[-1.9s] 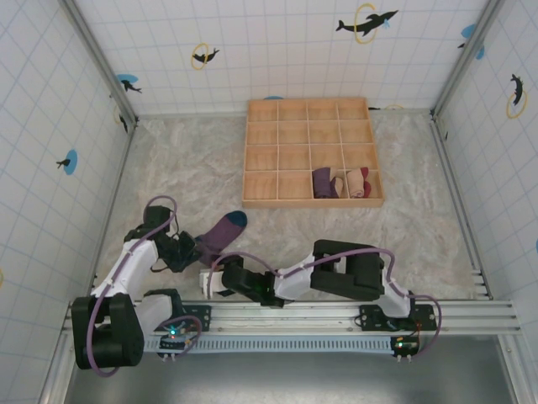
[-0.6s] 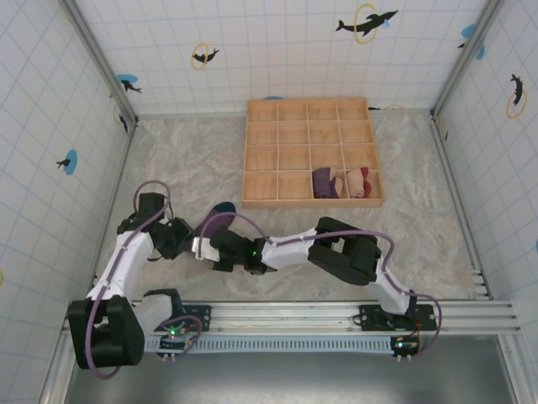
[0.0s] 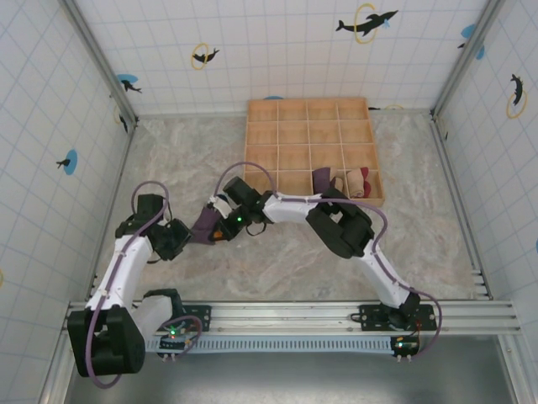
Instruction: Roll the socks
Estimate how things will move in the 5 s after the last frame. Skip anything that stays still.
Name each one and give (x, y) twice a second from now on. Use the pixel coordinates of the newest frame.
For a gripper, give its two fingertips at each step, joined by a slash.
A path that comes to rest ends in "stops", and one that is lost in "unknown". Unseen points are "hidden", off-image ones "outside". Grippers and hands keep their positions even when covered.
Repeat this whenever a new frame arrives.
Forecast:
purple socks with teal toes: (208, 223) (208, 221) (210, 220) (212, 219) (216, 226) (219, 233) (221, 235) (220, 232) (217, 228) (218, 226) (220, 225)
robot's left gripper: (182, 248)/(192, 236) (190, 245)/(197, 234) (193, 245)/(198, 233) (197, 235)/(198, 234) (196, 239)/(197, 238) (202, 248)/(203, 248) (204, 250)/(205, 249) (205, 250)/(205, 249) (190, 250)/(204, 235) (192, 249)/(204, 233) (204, 245)/(212, 230)
robot's right gripper: (211, 239)/(212, 238) (210, 236)/(212, 236) (209, 236)/(210, 236) (209, 233)/(215, 235) (218, 227)/(230, 222) (221, 273)/(226, 252) (210, 265)/(213, 247) (216, 252)/(217, 248) (214, 248)/(216, 243) (218, 239)/(221, 236) (221, 236)/(223, 235)

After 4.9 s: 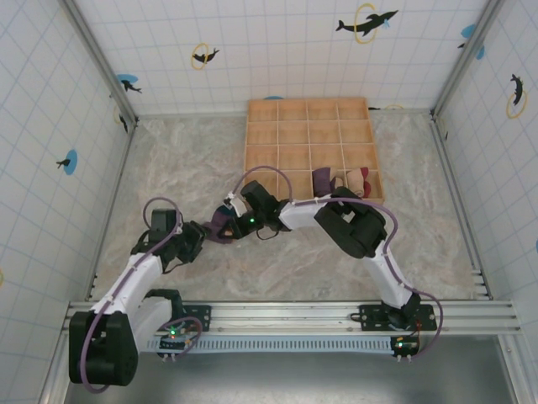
purple socks with teal toes: (219, 225) (222, 225) (225, 224) (225, 228) (224, 233) (224, 234) (222, 232) (219, 229) (223, 227) (227, 229) (232, 228)
robot's left gripper: (201, 246)/(209, 230) (209, 241)/(215, 230) (214, 233)/(215, 231) (208, 234)/(210, 231) (207, 241)/(209, 239) (208, 242)/(211, 240) (205, 243)/(210, 237) (196, 239)/(210, 222) (203, 247)/(213, 232) (216, 236)/(222, 226) (223, 228)/(225, 226)
robot's right gripper: (221, 236)/(223, 235) (222, 235)/(224, 235) (223, 234)/(226, 234) (232, 238)/(245, 233) (229, 268)/(238, 246) (217, 259)/(225, 239) (222, 246)/(223, 244) (224, 241)/(225, 239) (229, 234)/(231, 233) (233, 236)/(234, 237) (235, 232)/(239, 236)

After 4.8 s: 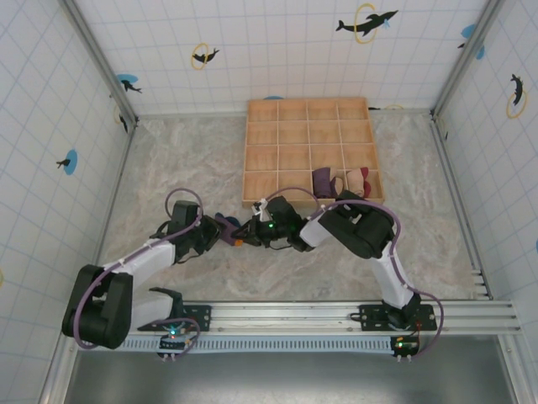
purple socks with teal toes: (229, 229) (236, 227) (241, 226) (244, 227) (245, 228) (250, 228) (261, 213) (284, 188) (290, 183) stops
robot's left gripper: (218, 235)/(224, 227) (225, 226)/(227, 225) (238, 225)/(240, 223) (238, 225)/(240, 224) (229, 231)/(243, 223) (220, 227)/(235, 215) (224, 225)/(238, 213) (227, 222)/(240, 210) stops
robot's right gripper: (234, 235)/(236, 237) (242, 231)/(252, 235) (242, 224)/(262, 222) (243, 224)/(254, 222) (248, 225)/(250, 225) (254, 224)/(255, 224) (266, 207)/(267, 207) (292, 181)/(293, 181) (297, 181)/(297, 181) (295, 184)/(296, 184) (288, 180)/(292, 182)

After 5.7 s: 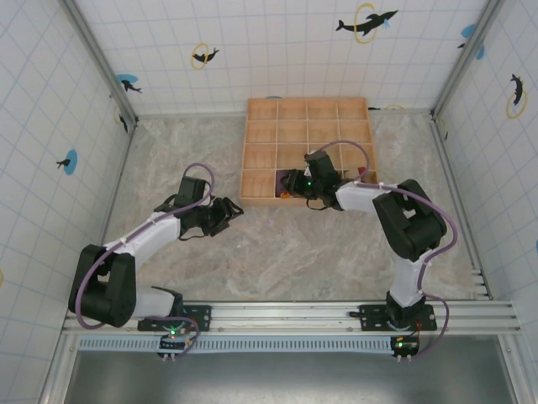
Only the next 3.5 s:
robot's left gripper: (229, 224)/(242, 212) (229, 225)/(242, 213) (227, 225)/(240, 214) (194, 207)/(212, 195) (162, 227)/(187, 219) (157, 219)/(184, 212) (154, 215)/(182, 206) (154, 214)/(182, 206)
robot's right gripper: (281, 180)/(293, 186) (286, 188)/(294, 191) (282, 189)/(290, 191) (277, 182)/(301, 184) (342, 186)/(372, 188) (381, 210)/(411, 217) (376, 200)/(406, 204) (373, 204)/(402, 208)

